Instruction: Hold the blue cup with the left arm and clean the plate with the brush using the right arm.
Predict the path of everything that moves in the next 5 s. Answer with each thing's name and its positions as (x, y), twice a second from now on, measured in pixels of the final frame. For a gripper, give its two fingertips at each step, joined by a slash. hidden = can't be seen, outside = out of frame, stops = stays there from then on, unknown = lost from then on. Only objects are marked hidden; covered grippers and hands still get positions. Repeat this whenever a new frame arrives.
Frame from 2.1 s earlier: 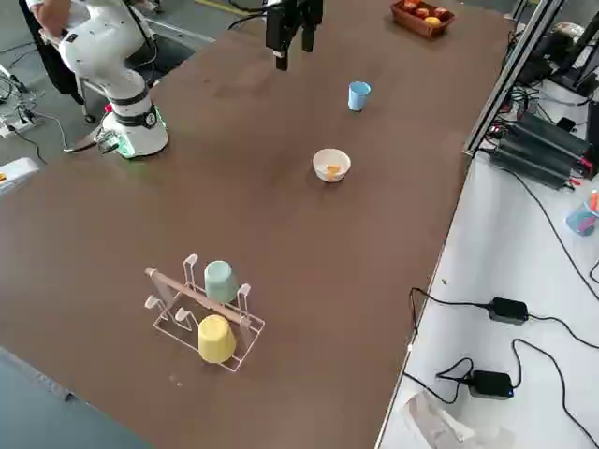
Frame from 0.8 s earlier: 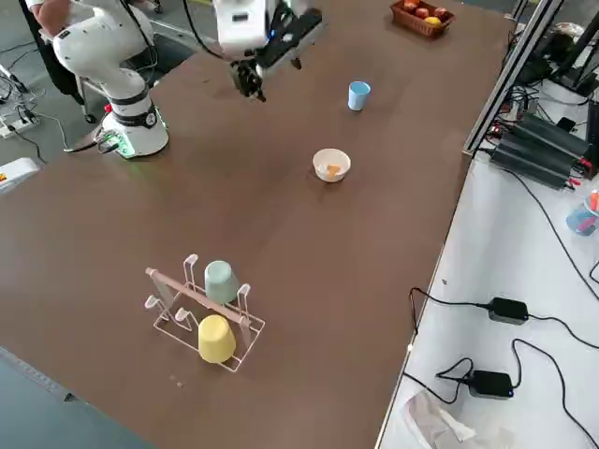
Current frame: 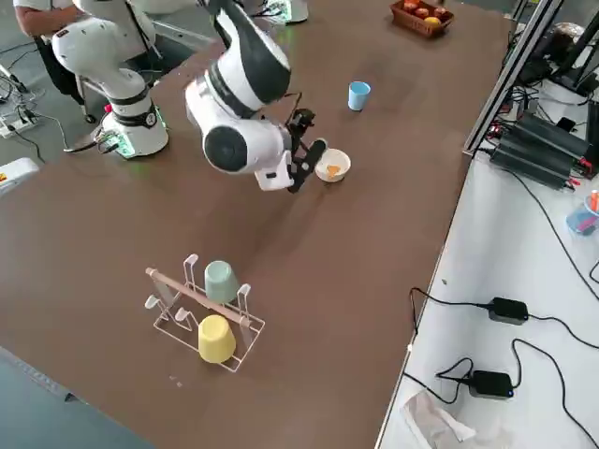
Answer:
robot's left gripper: outside/(438, 6) (409, 31)/(427, 42) (393, 49)/(412, 60) (382, 61)/(400, 72) (368, 67)/(386, 78) (368, 75)/(387, 84) (366, 79)/(385, 87) (358, 82)/(377, 92) (354, 83)/(374, 93) stops
robot's right gripper: (291, 154)/(309, 124) (304, 168)/(314, 138) (320, 173)/(328, 143) (328, 175)/(334, 145) (324, 184)/(329, 154) (325, 193)/(331, 164) (327, 188)/(332, 161) (323, 185)/(328, 162) (315, 182)/(320, 162) (316, 177)/(321, 157) (322, 177)/(326, 159)

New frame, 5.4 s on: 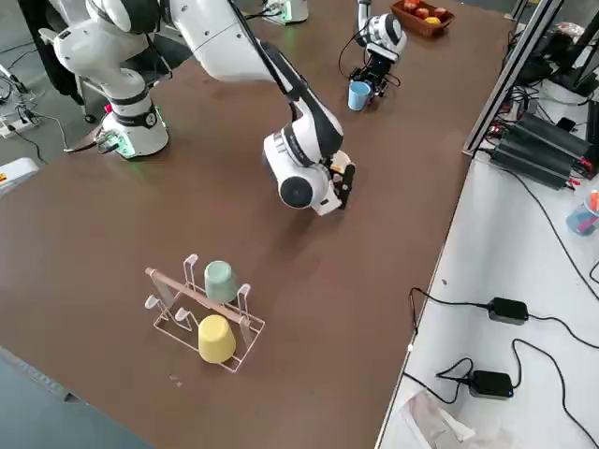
robot's right gripper: (326, 179)/(330, 161) (328, 179)/(331, 164) (329, 181)/(332, 167) (326, 181)/(329, 168) (325, 179)/(328, 168) (325, 179)/(328, 168) (326, 177)/(328, 170) (326, 175)/(327, 172) (326, 172)/(327, 171) (326, 167)/(326, 166) (333, 150)/(334, 148)

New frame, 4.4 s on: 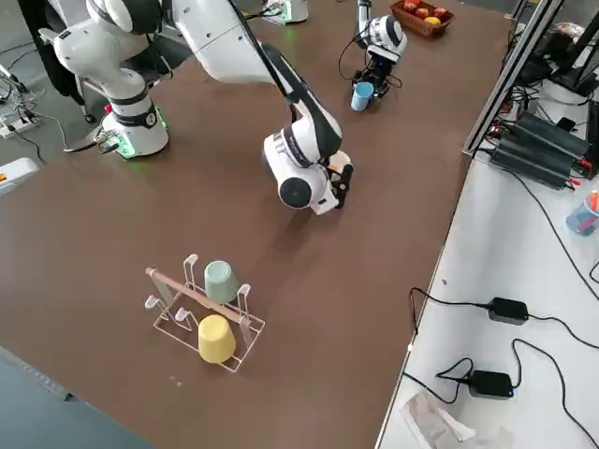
orange brush: (332, 168) hidden hidden hidden (353, 65) (358, 59) (361, 56) (359, 58) (357, 61) (356, 64) (356, 69)
robot's right gripper: (326, 169)/(326, 168) (330, 156)/(330, 154) (341, 124)/(342, 123) (346, 93)/(347, 92) (351, 65)/(352, 63) (357, 49)/(358, 49) (349, 48)/(349, 47) (350, 49)/(351, 48) (351, 49)/(352, 49) stops

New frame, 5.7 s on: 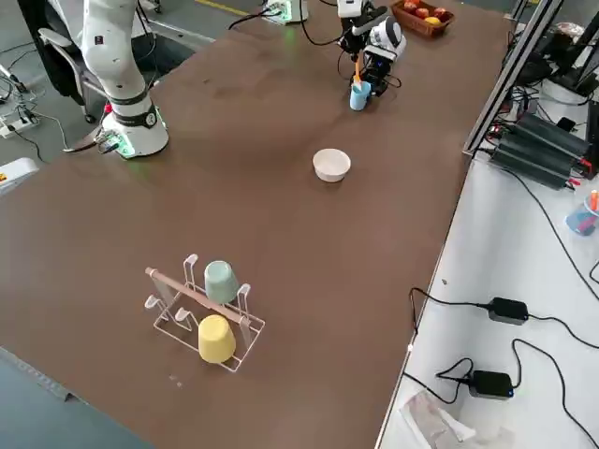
orange brush: (357, 75) (359, 76) (361, 79) (360, 82) stops
robot's right gripper: (355, 60)/(356, 60) (357, 62)/(358, 62) (358, 68)/(359, 67) (358, 72)/(359, 71) (357, 72)/(358, 72) (364, 71)/(365, 70) (364, 76)/(365, 75) (362, 74)/(363, 74) (362, 76)/(363, 76) stops

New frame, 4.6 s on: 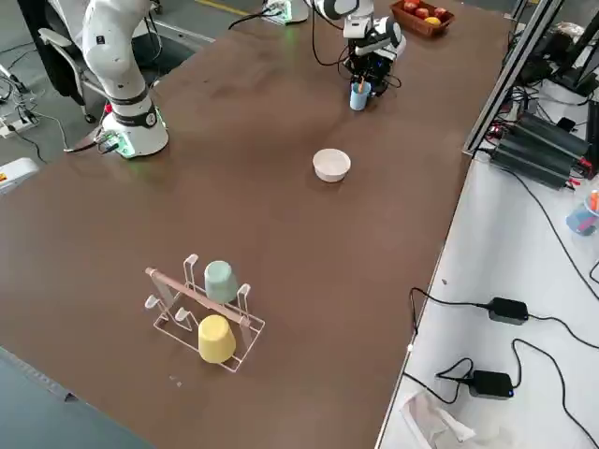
orange brush: (360, 88) (362, 83) (363, 82) (364, 84) (365, 87) (369, 74) (372, 67) (370, 84) (368, 101) (365, 117) (358, 129)
robot's right gripper: (360, 82)/(361, 81) (359, 76)/(360, 76) (364, 72)/(365, 72) (365, 81)/(366, 80) (367, 80)/(368, 80) (370, 65)/(371, 65) (377, 49)/(379, 48) (389, 55)/(390, 55) (374, 93)/(375, 92) (372, 108)/(373, 107) (368, 118)/(369, 117)

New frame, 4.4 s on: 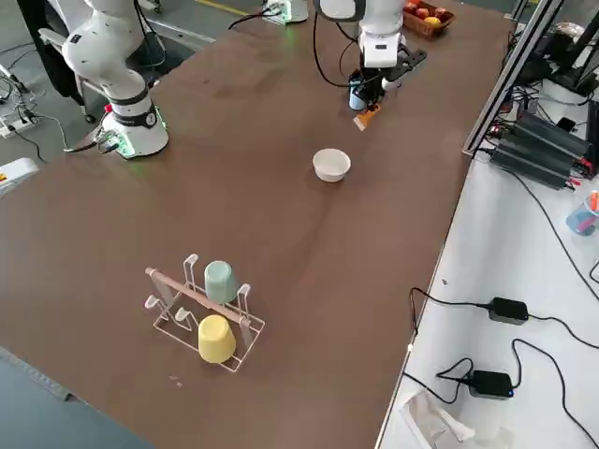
orange brush: (367, 115) (360, 126) (353, 138) (346, 148) (342, 154) hidden hidden hidden hidden hidden hidden
robot's left gripper: (353, 88)/(373, 96) (353, 85)/(373, 93) (354, 84)/(374, 92) (357, 82)/(377, 90) (364, 76)/(384, 83) (387, 58)/(407, 62) (399, 40)/(418, 43) (407, 23)/(425, 28) (416, 6)/(436, 13) outside outside
robot's right gripper: (372, 108)/(373, 107) (370, 114)/(371, 113) (361, 126)/(362, 125) (352, 140)/(353, 139) (349, 145)/(349, 143) (342, 149)/(343, 148) (340, 151)/(341, 150) (340, 158)/(341, 157) (339, 165)/(339, 163) stops

